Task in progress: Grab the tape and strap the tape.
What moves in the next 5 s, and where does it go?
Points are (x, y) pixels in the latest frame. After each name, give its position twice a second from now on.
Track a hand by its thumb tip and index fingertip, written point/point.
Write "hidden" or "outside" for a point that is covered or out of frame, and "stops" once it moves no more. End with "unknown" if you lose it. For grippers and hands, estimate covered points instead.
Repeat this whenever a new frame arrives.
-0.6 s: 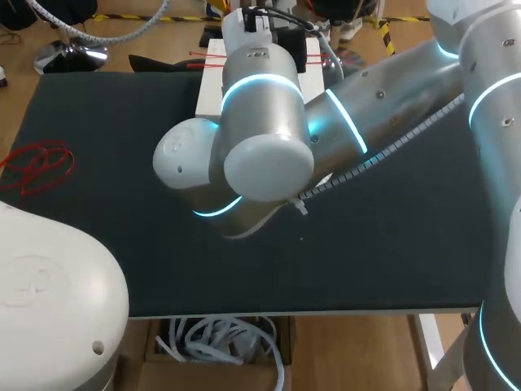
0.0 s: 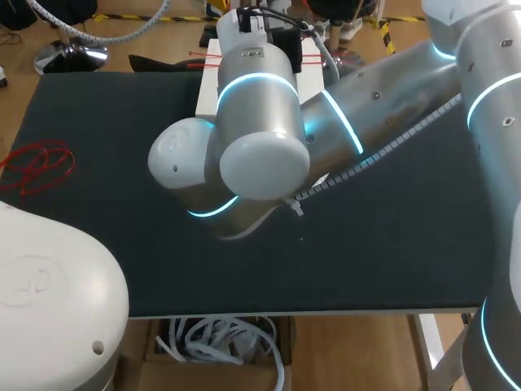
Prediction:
robot's right gripper: outside outside outside outside outside outside outside outside (243, 2) outside outside

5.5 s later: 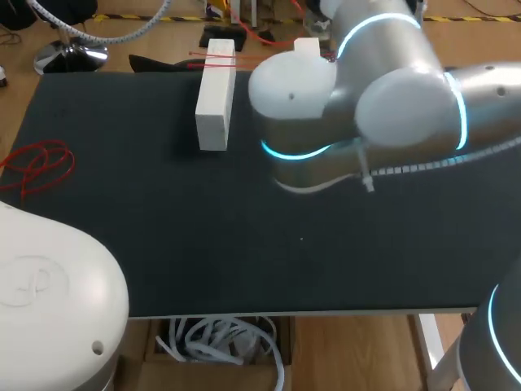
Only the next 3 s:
red strap loop: (266, 20) (252, 20) (174, 59) (100, 94) (60, 100) (53, 117) (52, 144)
white handheld controller: hidden hidden hidden (442, 234) (402, 239) stops
human hand: outside outside outside (451, 215)/(424, 241) (411, 220)/(386, 245) stops
robot's left gripper: outside (215, 7) (133, 62) (58, 74) (15, 84) (8, 86) (10, 84)

